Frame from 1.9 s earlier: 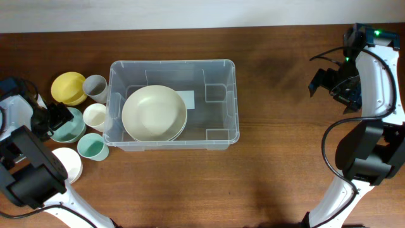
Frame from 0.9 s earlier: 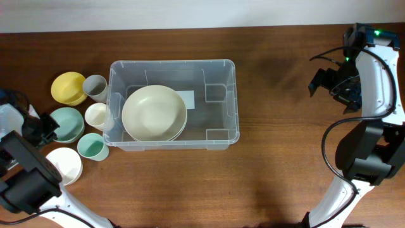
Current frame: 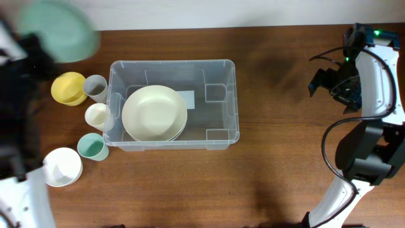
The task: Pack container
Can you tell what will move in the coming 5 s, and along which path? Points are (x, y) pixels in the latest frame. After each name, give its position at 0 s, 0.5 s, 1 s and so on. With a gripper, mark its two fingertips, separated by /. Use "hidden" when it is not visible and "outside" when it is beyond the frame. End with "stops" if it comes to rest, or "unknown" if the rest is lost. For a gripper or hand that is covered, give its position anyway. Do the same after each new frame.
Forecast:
mint green bowl: (59, 32) (211, 60) (208, 73) (206, 88) (202, 96) stops
yellow bowl: (69, 89) (69, 89) (69, 89) (69, 89) (69, 89) (69, 89) (69, 89) (70, 89) (68, 79) (56, 30) (153, 37)
grey cup: (96, 89) (96, 89) (96, 89) (96, 89) (96, 89) hidden (96, 89) (96, 89) (98, 89) (103, 90) (104, 90)
robot's left gripper: (50, 34)/(50, 34) (196, 58)/(196, 58) (191, 71)/(191, 71) (191, 86)/(192, 86) (189, 80)/(198, 81) (55, 42)/(93, 30) (42, 99)/(68, 80) (55, 112)/(78, 94) (66, 108)/(68, 106) (12, 59)/(12, 59) (150, 35)/(150, 35)

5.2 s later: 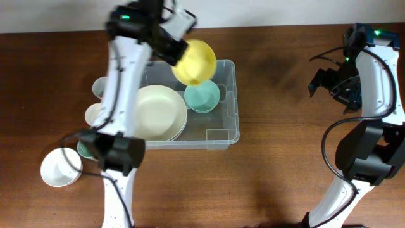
yellow bowl: (194, 62) (200, 85) (201, 92) stops
white bowl: (61, 167) (61, 167) (61, 167) (61, 167) (61, 167) (61, 167) (61, 167) (63, 165) (65, 164) (47, 146) (52, 51)
robot's left gripper: (182, 54)/(182, 54) (192, 78)/(193, 79) (188, 77)/(200, 85) (126, 38)/(148, 40) (22, 62)/(53, 40) (4, 158)/(20, 122) (43, 189)/(54, 157) (65, 203)/(75, 174) (67, 189)/(70, 181) (53, 170)/(53, 170) (19, 63)/(19, 63)

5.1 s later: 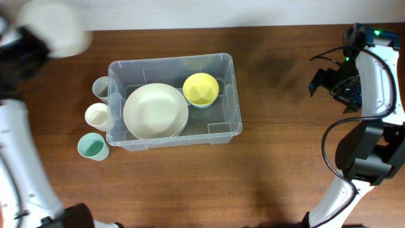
white bowl: (54, 28) (134, 53) (208, 76) (204, 78) (200, 78) (201, 87) stops
robot's left gripper: (60, 39)/(60, 39) (199, 58)/(199, 58) (194, 74)/(194, 74) (190, 75)/(191, 75) (185, 75)/(186, 75) (173, 73)/(197, 78) (174, 70)/(197, 75) (184, 82)/(191, 84) (187, 84)/(187, 84) (189, 84)/(189, 84) (175, 77)/(202, 82)

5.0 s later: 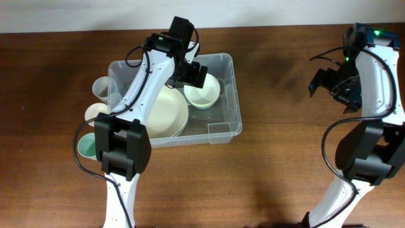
grey cup: (104, 90) (104, 90) (104, 90) (104, 90) (104, 90) (104, 90) (101, 88) (95, 80) (93, 53) (160, 54) (208, 85)
robot's left gripper: (175, 77)/(202, 82) (131, 39)/(164, 40) (54, 75)/(85, 60) (70, 86)/(99, 75) (75, 91)/(103, 81) (79, 94)/(104, 85) (86, 92)/(99, 88) (91, 84)/(91, 84) (74, 56)/(74, 56) (159, 33)/(159, 33) (202, 86)/(202, 86)

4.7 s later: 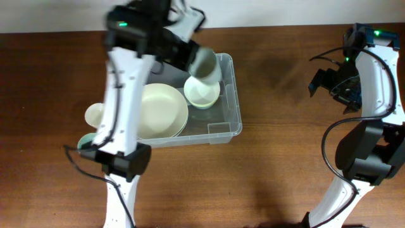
grey cup: (205, 66) (211, 98) (210, 109) (208, 117) stops
cream cup: (99, 117) (99, 117) (99, 117) (99, 117) hidden (99, 117) (99, 117) (99, 117) (147, 109) (196, 101) (207, 106)
robot's left gripper: (195, 60)/(195, 60) (203, 89)/(203, 89) (202, 98)/(202, 98) (198, 96)/(202, 97) (189, 83)/(210, 92) (76, 72)/(111, 60) (67, 123)/(95, 104) (88, 122)/(93, 119) (63, 81)/(63, 81) (188, 82)/(188, 83) (198, 97)/(199, 97)

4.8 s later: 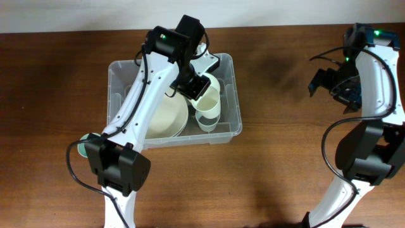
cream cup: (206, 102) (207, 111) (208, 115) stops
mint green cup: (93, 147) (93, 147) hidden (93, 147) (93, 147) (94, 146) (89, 96) (127, 61) (201, 99) (207, 107) (207, 111)
robot's left gripper: (199, 96)/(199, 96) (190, 94)/(208, 105) (137, 80)/(171, 83) (57, 99)/(89, 75) (65, 158)/(85, 131) (85, 170)/(102, 145) (73, 146)/(73, 145) (126, 58)/(126, 58) (204, 102)/(204, 102) (199, 103)/(200, 103) (184, 94)/(211, 110)

